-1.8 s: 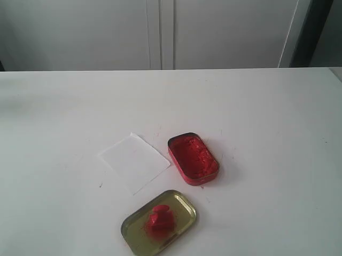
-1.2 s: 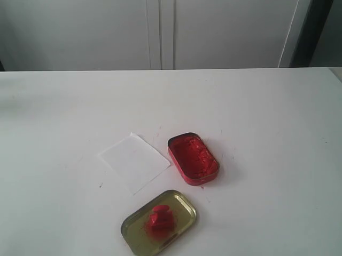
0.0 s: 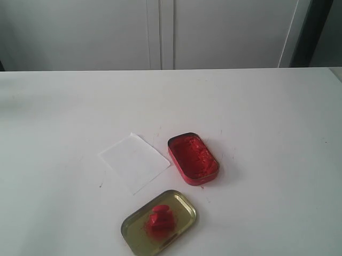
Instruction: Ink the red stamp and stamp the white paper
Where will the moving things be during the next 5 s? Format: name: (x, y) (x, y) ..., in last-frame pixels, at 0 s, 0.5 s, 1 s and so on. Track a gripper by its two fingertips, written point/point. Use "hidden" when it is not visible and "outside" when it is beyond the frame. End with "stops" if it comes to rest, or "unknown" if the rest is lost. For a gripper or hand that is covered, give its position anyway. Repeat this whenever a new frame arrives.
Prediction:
robot's left gripper: outside outside outside outside outside outside outside (61, 241)/(63, 242) (107, 209)/(110, 210) (137, 192)/(138, 193) (164, 198)/(165, 200)

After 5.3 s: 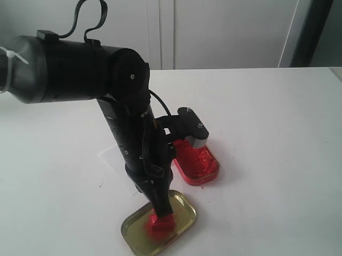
red stamp: (161, 218) (161, 218) (161, 218) (162, 219) (162, 217) (164, 208) (166, 193) (171, 168) (179, 147) (186, 131) (185, 133)
robot's left gripper: (163, 198)/(164, 201) (156, 185)/(165, 205) (156, 189)/(164, 211) (153, 201)/(162, 223) (157, 210)/(166, 230) (157, 210)/(163, 225) (165, 188)/(172, 203) (165, 165)/(173, 178) (186, 140)/(194, 152) (178, 122)/(187, 130) (184, 133)/(193, 140)

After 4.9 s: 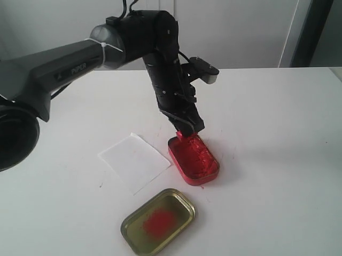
red stamp: (185, 132) (184, 139) (184, 143) (184, 144) (184, 144) (184, 144) (184, 144) (185, 135) (186, 124) stops
red ink tin: (193, 159) (193, 159) (193, 159) (193, 159) (193, 159) (193, 159) (193, 159) (194, 152) (194, 145) (191, 152) (190, 152)
robot's left gripper: (183, 129)/(192, 136) (183, 137)/(191, 145) (183, 139)/(190, 148) (182, 144)/(189, 153) (181, 148)/(188, 158) (181, 148)/(188, 158) (182, 142)/(189, 152) (183, 130)/(190, 140) (184, 121)/(191, 131) stops

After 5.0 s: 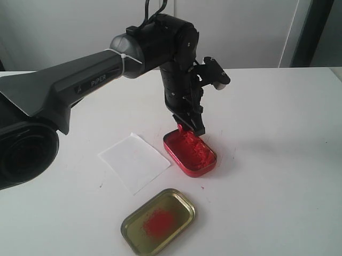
red stamp: (186, 124) (181, 117) (175, 110) (161, 112) (133, 130) (113, 144) (123, 146) (131, 148) (130, 154) stops
robot's left gripper: (184, 119)/(192, 129) (178, 120)/(186, 130) (167, 104)/(177, 110) (168, 106)/(179, 111) (118, 125)/(129, 130) (107, 144)/(118, 149) (126, 137)/(136, 144) (128, 144)/(137, 151) (129, 148)/(138, 155) (127, 151)/(136, 158) (127, 157)/(136, 165)

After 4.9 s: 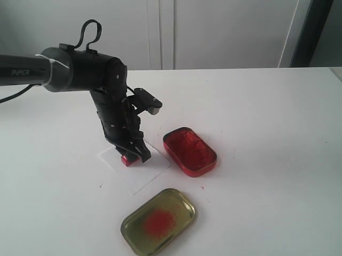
red stamp: (130, 156) (130, 156) (130, 156) (130, 156) (130, 156) (130, 156) (129, 158) (127, 159) (128, 150) (133, 149) (133, 150)
robot's left gripper: (127, 156)/(136, 163) (126, 159)/(135, 167) (126, 160)/(135, 168) (126, 159)/(135, 167) (126, 157)/(135, 164) (126, 157)/(135, 165) (126, 155)/(135, 163) (124, 156)/(133, 163) (126, 144)/(136, 151) (132, 143)/(141, 150) (132, 150)/(142, 156)

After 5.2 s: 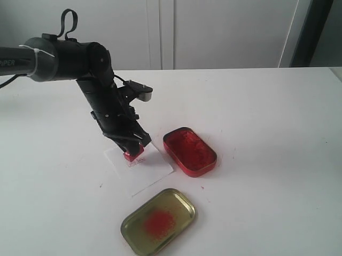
red stamp: (133, 150) (132, 152) (132, 146) (136, 125) (131, 120) (122, 123) (121, 127) stops
robot's left gripper: (129, 149)/(140, 154) (129, 152)/(139, 157) (128, 146)/(139, 151) (137, 130)/(147, 130) (126, 113)/(134, 107) (122, 129)/(129, 123) (121, 132)/(128, 126) (118, 134)/(130, 124) (96, 131)/(107, 119) (99, 127)/(100, 126) (75, 129)/(76, 128)

